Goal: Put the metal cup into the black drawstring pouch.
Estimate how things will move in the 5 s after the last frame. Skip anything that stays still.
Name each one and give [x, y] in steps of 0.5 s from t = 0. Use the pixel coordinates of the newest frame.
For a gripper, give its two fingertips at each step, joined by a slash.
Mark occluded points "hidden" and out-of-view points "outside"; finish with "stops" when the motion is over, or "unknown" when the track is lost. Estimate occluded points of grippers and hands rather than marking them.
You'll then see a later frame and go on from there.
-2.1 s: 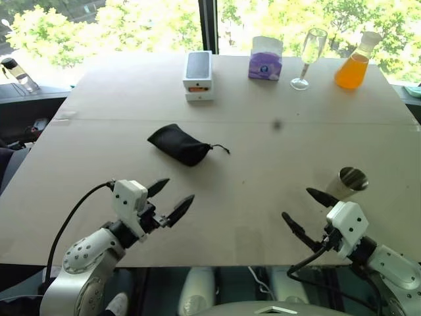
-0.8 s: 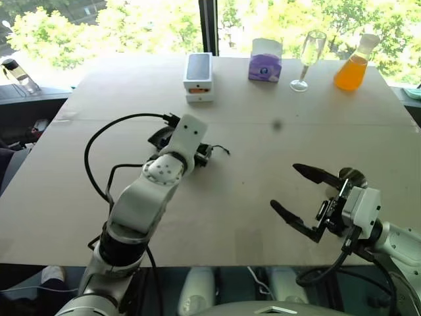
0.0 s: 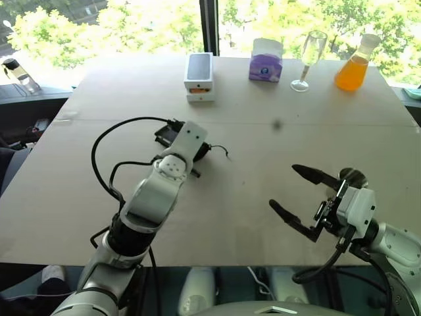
black drawstring pouch: [182, 142] [195, 149] [212, 154] [216, 155] [221, 156] [228, 157] [226, 158] [224, 160] [224, 155] [224, 149] [218, 138]
metal cup: [347, 184] [347, 184] [347, 184] [326, 181] [299, 177] [268, 171] [260, 172] [251, 172] [247, 170] [240, 164] [241, 151]
left gripper: [191, 147]/[201, 152] [214, 153]/[218, 155] [230, 157]/[232, 159] [234, 157]/[237, 160] [239, 157]/[241, 160] [244, 159]/[246, 161] [242, 162]/[243, 165] [239, 165]/[240, 169] [245, 158]/[246, 161] [245, 155]/[246, 158] [241, 148]/[243, 152]
right gripper: [292, 166]/[270, 201] [308, 142]/[284, 174] [349, 175]/[330, 199] [329, 174]/[315, 193] [300, 173]/[292, 184] [268, 169]/[264, 172] [260, 168]/[256, 171] [251, 168]/[248, 171] [246, 165]/[242, 169] [239, 159]/[235, 162] [248, 143]/[244, 147]

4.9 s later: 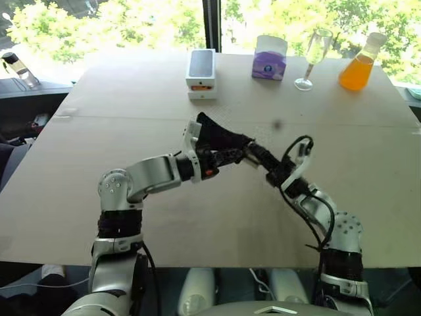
black drawstring pouch: [219, 137] [213, 139] [213, 132] [219, 125] [219, 123] [223, 128] [225, 133] [222, 144] [218, 150] [213, 145] [214, 134]
metal cup: [241, 149] [240, 153] [239, 141] [240, 132] [236, 130] [237, 132] hidden hidden hidden hidden hidden
left gripper: [241, 151]/[243, 154] [239, 139]/[241, 143] [242, 132]/[244, 135] [249, 125]/[251, 128] [250, 128]/[252, 131] [253, 132]/[255, 135] [255, 133]/[256, 136] [249, 142]/[251, 145] [246, 149]/[247, 151] [239, 155]/[241, 159] [240, 140]/[242, 144]
right gripper: [248, 142]/[244, 146] [245, 145]/[241, 150] [237, 144]/[232, 150] [239, 137]/[232, 145] [239, 137]/[232, 144] [241, 142]/[235, 148] [238, 150]/[234, 155] [230, 160]/[227, 165] [224, 167]/[222, 171] [231, 155]/[228, 158] [229, 147]/[225, 151]

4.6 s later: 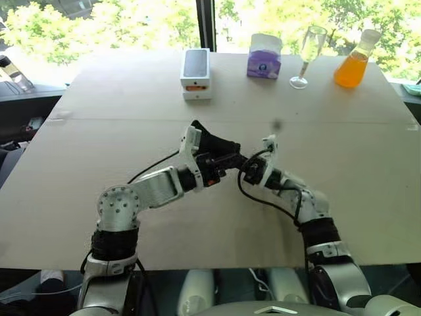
black drawstring pouch: [214, 144] [214, 132] [215, 120] [222, 137] [224, 151] [222, 156] [220, 162] [219, 166] [220, 165] [222, 163] [234, 161]
left gripper: [239, 155]/[241, 158] [240, 137]/[242, 140] [241, 118]/[243, 122] [247, 136]/[248, 139] [246, 142]/[247, 145] [241, 150]/[242, 153] [235, 158]/[237, 161] [230, 165]/[231, 168] [230, 166]/[231, 168] [231, 166]/[232, 169] [234, 152]/[241, 160]
right gripper: [231, 154]/[228, 157] [228, 145]/[225, 149] [225, 136]/[222, 141] [225, 151]/[222, 156] [228, 165]/[225, 170] [244, 163]/[240, 169] [259, 162]/[255, 169] [272, 160]/[261, 175] [269, 158]/[261, 169] [266, 156]/[262, 162] [269, 138]/[267, 141]

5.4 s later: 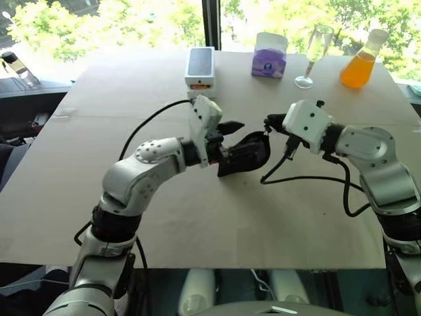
left gripper: [245, 124]/[259, 145] [259, 120]/[274, 135] [261, 120]/[276, 134] [265, 122]/[268, 126] [262, 121]/[267, 128] [256, 117]/[269, 138] [265, 122]/[275, 139] [265, 118]/[276, 139] [264, 124]/[272, 138] [263, 130]/[269, 138] [262, 136]/[267, 141]
right gripper: [267, 117]/[264, 121] [260, 117]/[258, 120] [262, 117]/[260, 120] [266, 115]/[264, 119] [267, 116]/[264, 120] [270, 121]/[267, 125] [271, 126]/[268, 130] [269, 123]/[266, 127] [273, 121]/[271, 125] [278, 120]/[276, 123] [291, 116]/[289, 119]

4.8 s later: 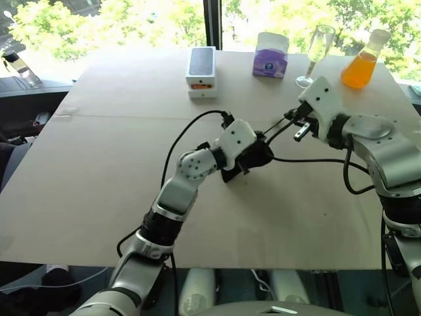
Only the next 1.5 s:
black drawstring pouch: [248, 156] [246, 160] [244, 167] [238, 162]
left gripper: [262, 133]/[266, 138] [263, 143]/[268, 148] [266, 153]/[271, 157] [244, 141]/[254, 153]
right gripper: [287, 113]/[284, 117] [300, 121]/[297, 124] [307, 138]/[305, 141] [325, 159]/[311, 170]

